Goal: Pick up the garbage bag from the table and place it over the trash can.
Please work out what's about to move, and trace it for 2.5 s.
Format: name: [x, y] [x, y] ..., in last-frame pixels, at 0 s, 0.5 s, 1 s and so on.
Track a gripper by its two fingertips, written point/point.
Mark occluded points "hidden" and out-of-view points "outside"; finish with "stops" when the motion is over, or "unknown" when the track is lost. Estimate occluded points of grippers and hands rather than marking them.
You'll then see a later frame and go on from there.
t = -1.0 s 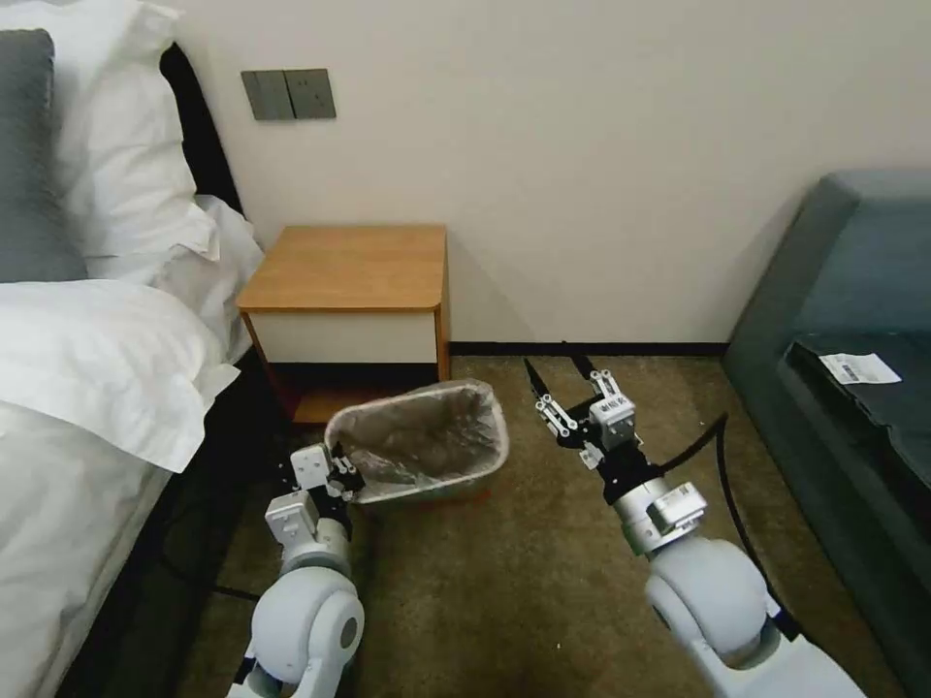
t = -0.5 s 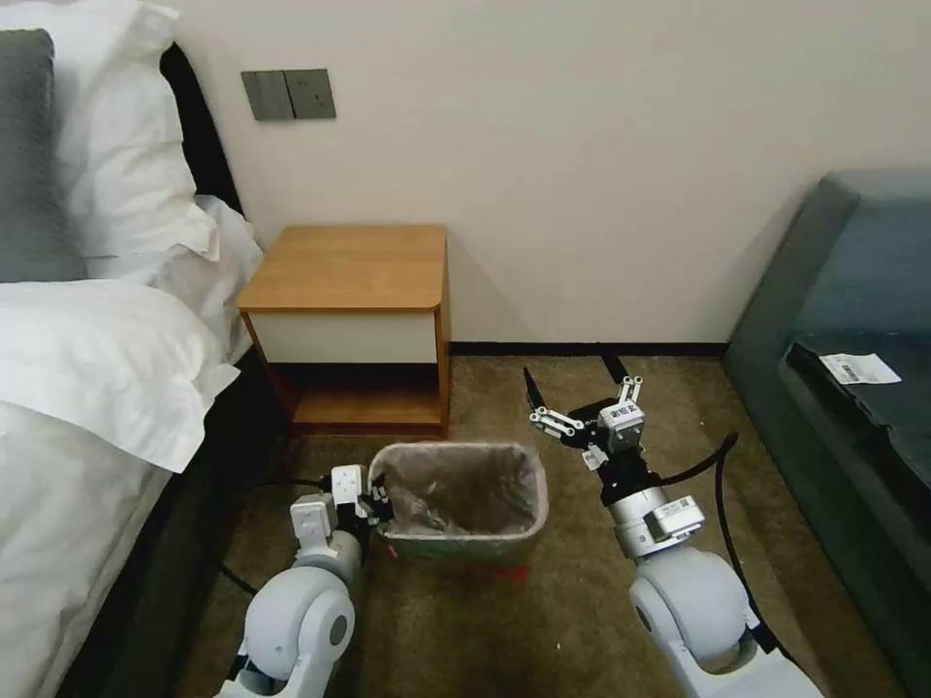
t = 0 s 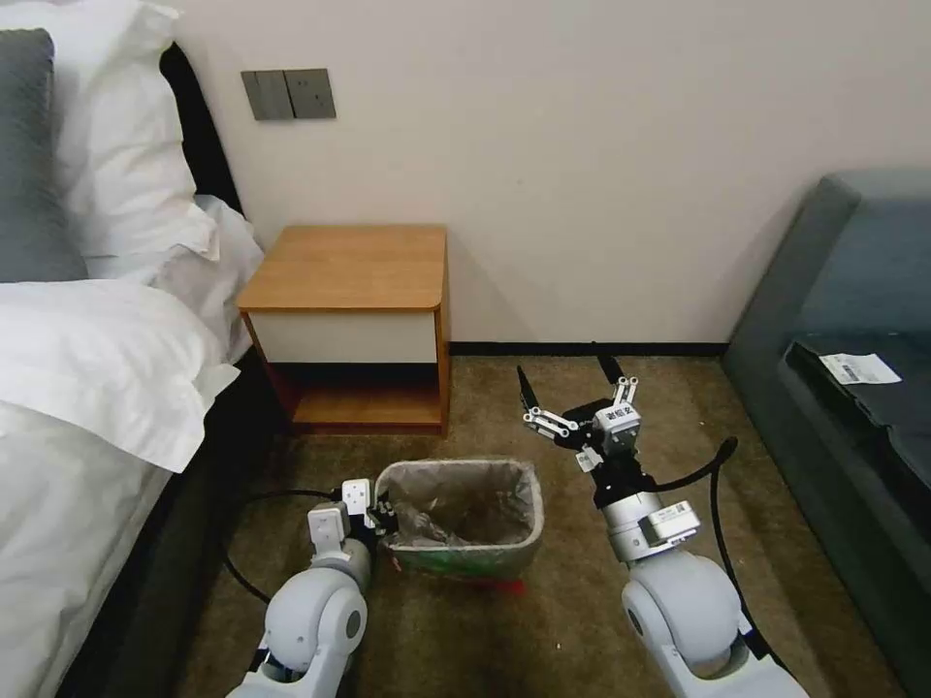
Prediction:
trash can with plastic liner: [460, 522] [454, 509] stops
robot's left gripper: [385, 491]/[386, 491] [378, 490]/[393, 488] [360, 494]/[408, 485] [348, 468]/[403, 456] [292, 403]/[356, 394] [310, 415]/[371, 411]
robot's right gripper: [595, 347]/[523, 370] [592, 347]/[519, 372] [594, 343]/[521, 368] [587, 344]/[516, 370] [592, 387]/[525, 399] [589, 413]/[529, 420]

